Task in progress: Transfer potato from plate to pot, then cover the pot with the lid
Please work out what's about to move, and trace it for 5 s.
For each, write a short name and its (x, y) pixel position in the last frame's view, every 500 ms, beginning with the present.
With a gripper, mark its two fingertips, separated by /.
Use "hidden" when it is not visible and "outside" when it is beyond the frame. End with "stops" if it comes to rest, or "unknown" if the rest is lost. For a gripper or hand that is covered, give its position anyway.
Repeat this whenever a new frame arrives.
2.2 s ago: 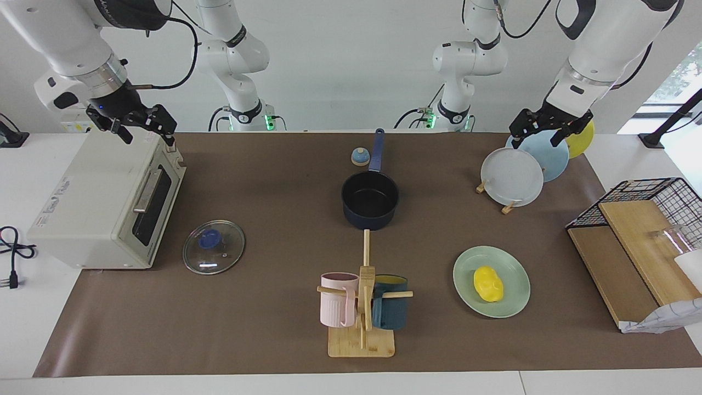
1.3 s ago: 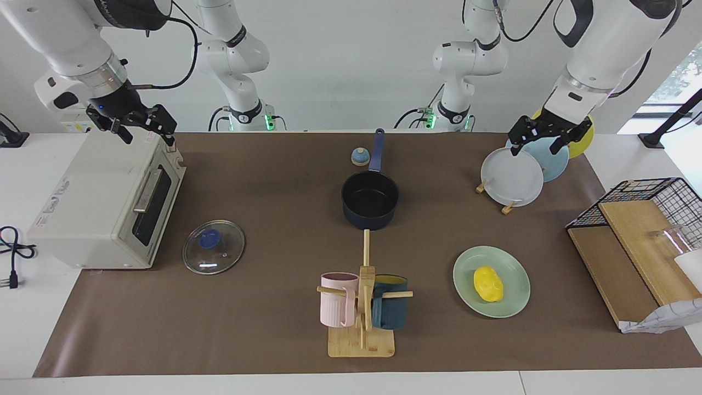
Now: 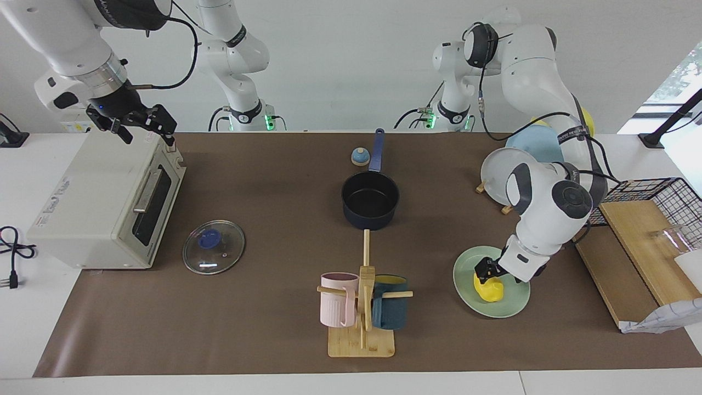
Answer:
yellow potato: (488, 284) (489, 285) (489, 287) (489, 288) (489, 286) (493, 276) (454, 247) (411, 216) (375, 191) (373, 196) (372, 199)
robot's left gripper: (484, 281)/(517, 280) (482, 286)/(514, 285) (477, 286)/(508, 285) (471, 288)/(503, 288) (477, 290)/(499, 290) (480, 281)/(503, 280) (429, 206)/(452, 201) (366, 191)/(387, 186) (364, 197)/(383, 192) (361, 206)/(379, 201) (360, 206)/(378, 202)
robot's right gripper: (131, 141)/(170, 143) (131, 141)/(170, 143) (131, 141)/(170, 143) (131, 141)/(170, 143) (131, 141)/(170, 143) (139, 160)/(180, 157) (165, 212)/(203, 207) (185, 247)/(219, 243) (189, 249)/(222, 244) (192, 247)/(224, 241) (196, 247)/(223, 240)

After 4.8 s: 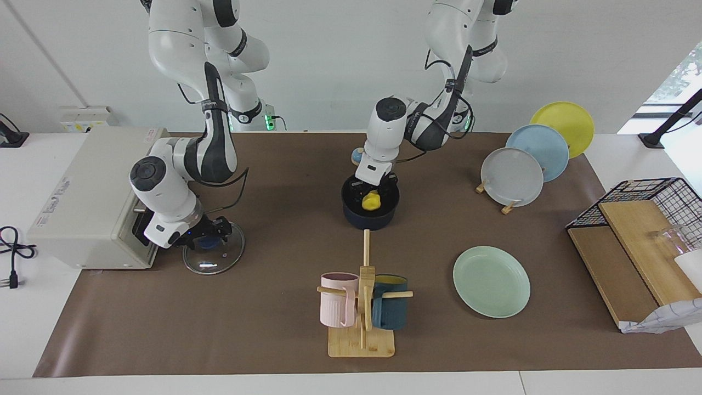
glass lid with blue knob: (214, 247) (212, 247) (212, 245) (221, 241) (260, 230) (322, 207) (364, 196) (371, 193) stops
robot's left gripper: (359, 206)/(378, 202) (361, 206)/(379, 202) (355, 205)/(380, 200) (366, 196)/(394, 192) (410, 171)/(443, 168) (486, 158)/(521, 158) (502, 156)/(538, 156) (523, 143)/(560, 142) (520, 144)/(556, 143) stops
robot's right gripper: (194, 247)/(224, 240) (200, 246)/(221, 240) (202, 243)/(222, 237) (212, 239)/(233, 233) (250, 226)/(272, 221) (313, 203)/(335, 200) (355, 184)/(376, 182) (359, 184)/(380, 181) (357, 184)/(379, 182) (297, 191)/(331, 191) (239, 180)/(276, 179)

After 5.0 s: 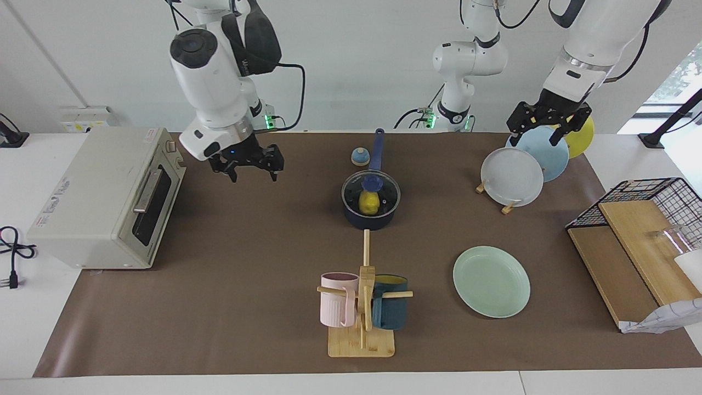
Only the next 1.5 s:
robot's right gripper: (237, 179)/(274, 179) (169, 161)/(208, 161) (156, 154)/(195, 155) (142, 153)/(181, 154)

